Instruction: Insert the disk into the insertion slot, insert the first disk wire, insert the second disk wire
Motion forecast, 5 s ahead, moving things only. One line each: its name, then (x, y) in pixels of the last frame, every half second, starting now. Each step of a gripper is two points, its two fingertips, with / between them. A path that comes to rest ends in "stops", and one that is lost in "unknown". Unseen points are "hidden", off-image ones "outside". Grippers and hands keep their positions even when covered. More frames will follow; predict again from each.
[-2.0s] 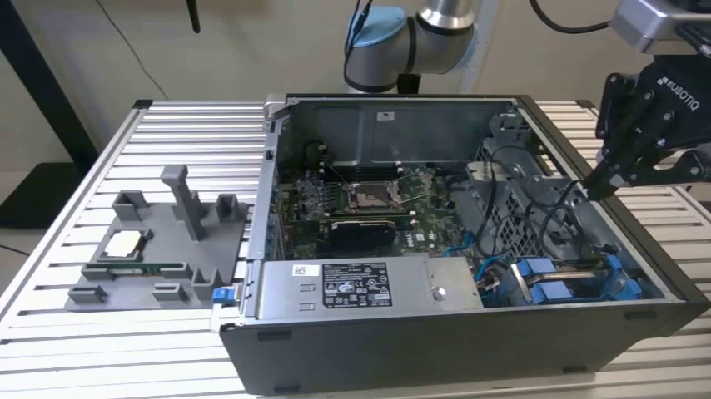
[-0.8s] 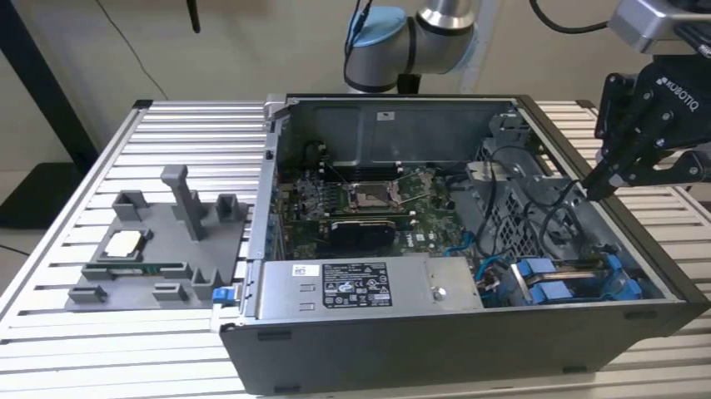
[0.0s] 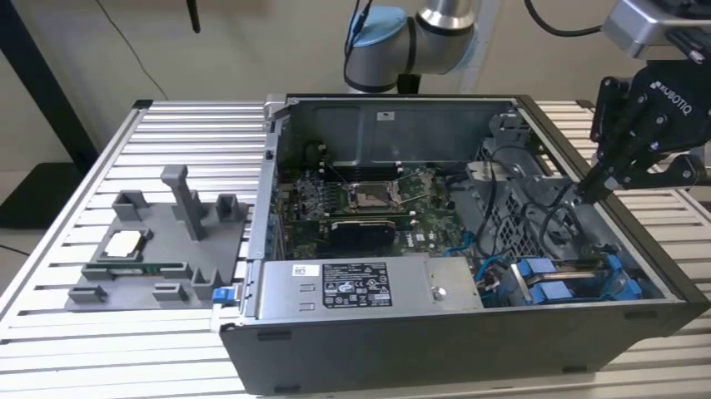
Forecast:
gripper: (586, 193)/(588, 197) (577, 198)/(580, 202) (572, 201)/(574, 206) (571, 202)/(573, 206) (570, 202)/(573, 207) (570, 203)/(573, 207) (570, 203)/(573, 207) (568, 206)/(571, 210) (566, 209)/(568, 213) (564, 212)/(566, 216) (562, 214)/(564, 218)

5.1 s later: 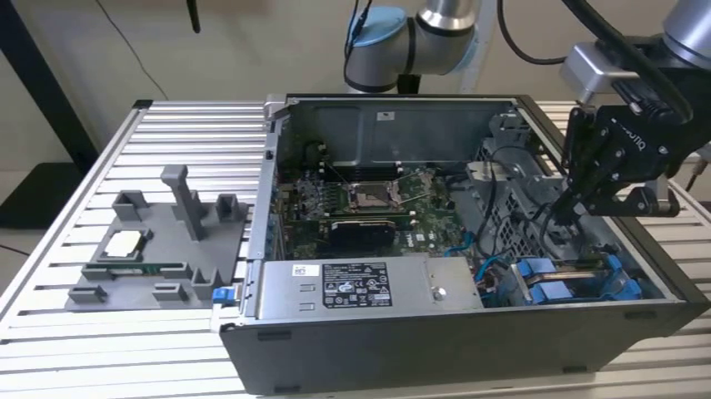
gripper: (561, 214)/(564, 219) (559, 218)/(562, 222) (559, 221)/(561, 226) (559, 223)/(561, 227) (558, 224)/(561, 228) (558, 224)/(560, 229) (557, 225)/(560, 230) (557, 227)/(559, 231) (556, 227)/(559, 232) (556, 228)/(558, 233) (556, 234)/(559, 238)

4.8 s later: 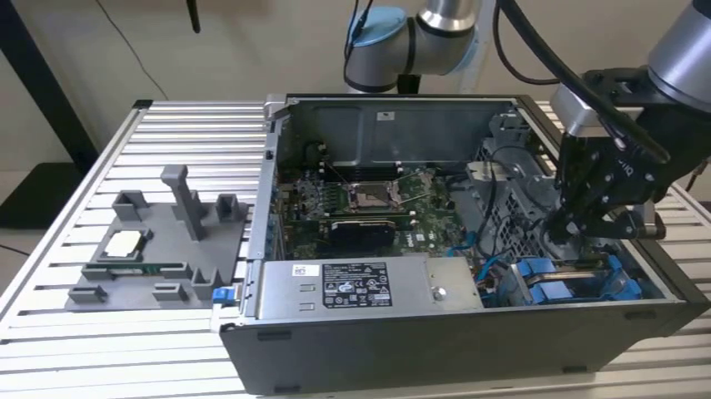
black disk cable: (540, 231) (545, 229) (550, 228) (552, 226) stops
gripper: (556, 231)/(558, 235) (558, 239)/(561, 243) (561, 245)/(563, 249) (565, 248)/(567, 253) (570, 251)/(572, 256) (575, 251)/(577, 256) (574, 252)/(577, 256) (574, 252)/(576, 256) (571, 256)/(574, 261) (568, 254)/(574, 265) (573, 247)/(580, 258)

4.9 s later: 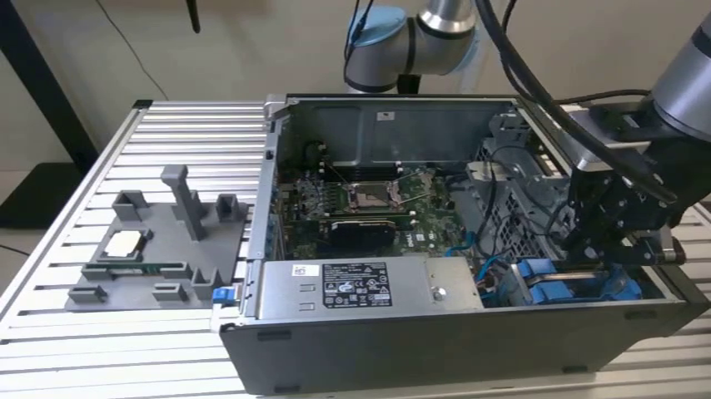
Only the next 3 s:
gripper: (572, 249)/(578, 260) (578, 241)/(584, 252) (580, 238)/(587, 249) (584, 232)/(591, 243) (590, 224)/(597, 235) (595, 216)/(603, 227) (600, 209)/(608, 220)

